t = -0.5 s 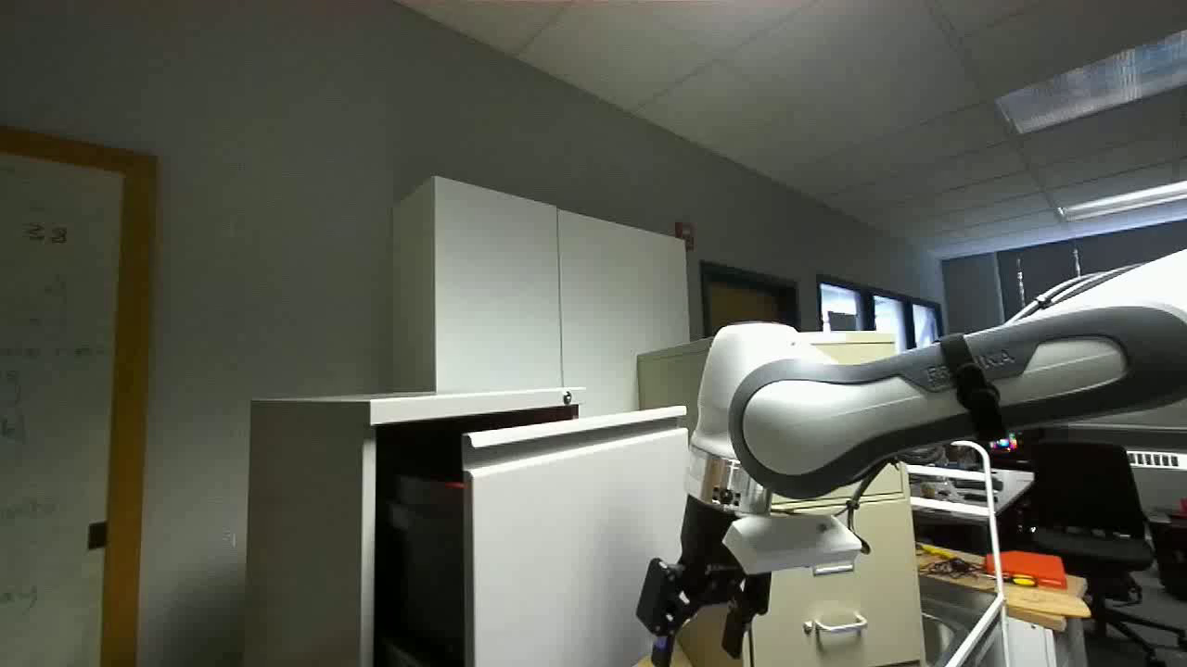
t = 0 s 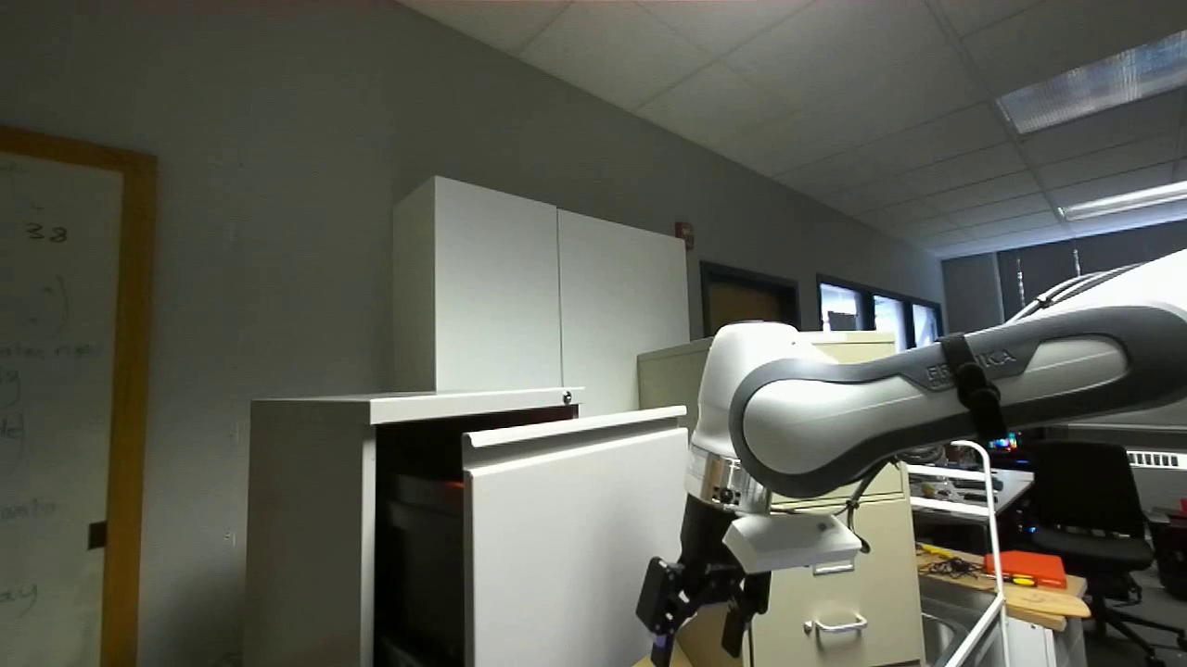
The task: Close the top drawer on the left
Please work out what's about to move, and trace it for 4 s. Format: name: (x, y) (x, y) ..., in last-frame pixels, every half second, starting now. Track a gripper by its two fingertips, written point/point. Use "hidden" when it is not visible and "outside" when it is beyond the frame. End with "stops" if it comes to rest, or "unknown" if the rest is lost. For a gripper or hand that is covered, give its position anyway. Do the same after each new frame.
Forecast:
white top drawer: (556, 552) (556, 552) (556, 552) (556, 552) (556, 552) (537, 548) (517, 544) (498, 539) (478, 534)
gripper: (729, 647)/(664, 660) (729, 647)/(664, 660) (705, 642)/(639, 652) (619, 597)/(569, 594) (571, 514)/(564, 513) (549, 465)/(548, 464) (502, 459)/(501, 458) (447, 465)/(446, 464) (432, 465)/(431, 464)

